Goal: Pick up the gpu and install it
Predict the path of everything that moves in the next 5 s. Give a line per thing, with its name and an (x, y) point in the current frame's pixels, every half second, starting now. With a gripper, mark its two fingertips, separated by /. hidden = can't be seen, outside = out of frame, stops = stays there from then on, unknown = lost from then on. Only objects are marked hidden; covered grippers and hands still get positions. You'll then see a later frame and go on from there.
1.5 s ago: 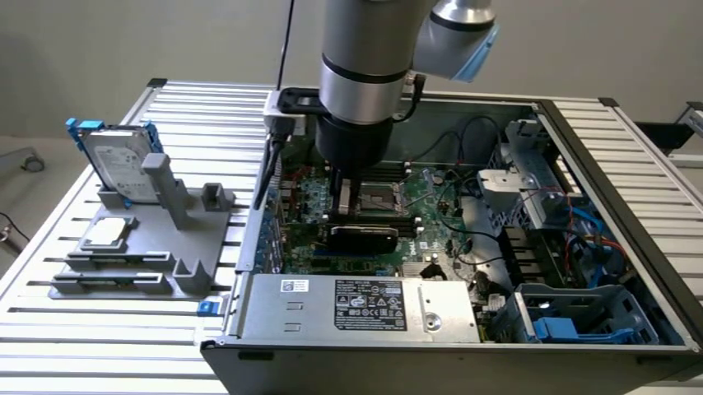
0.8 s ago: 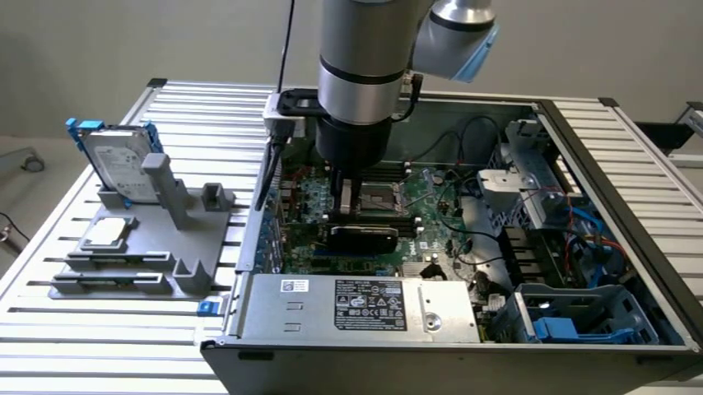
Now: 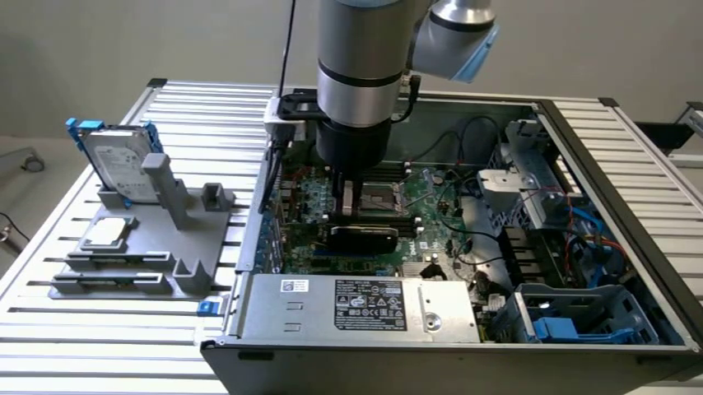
gripper: (342, 220)/(342, 220) (342, 220)/(342, 221) (342, 221)/(342, 221) (342, 221)/(342, 222) (343, 222)/(343, 223) (343, 223)/(343, 223) (341, 219)/(341, 219) (333, 217)/(333, 218) (324, 216)/(324, 216) (314, 215)/(314, 216) (304, 216)/(304, 217)

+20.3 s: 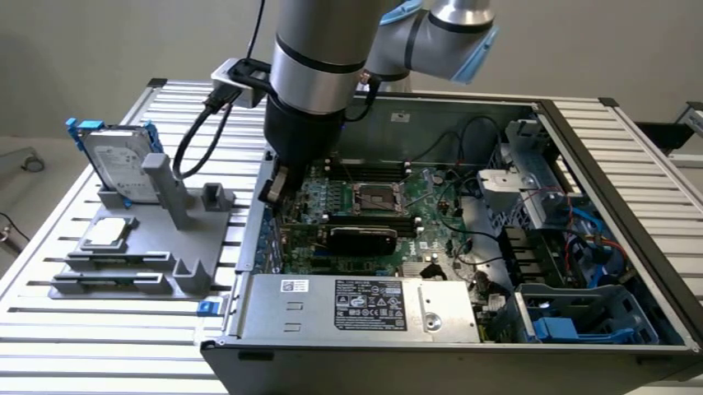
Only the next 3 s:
gripper: (284, 211)/(283, 212) (281, 207)/(281, 207) (283, 204)/(283, 204) (291, 203)/(291, 204) (302, 203)/(302, 203) (314, 204)/(314, 205) (326, 205)/(326, 206)

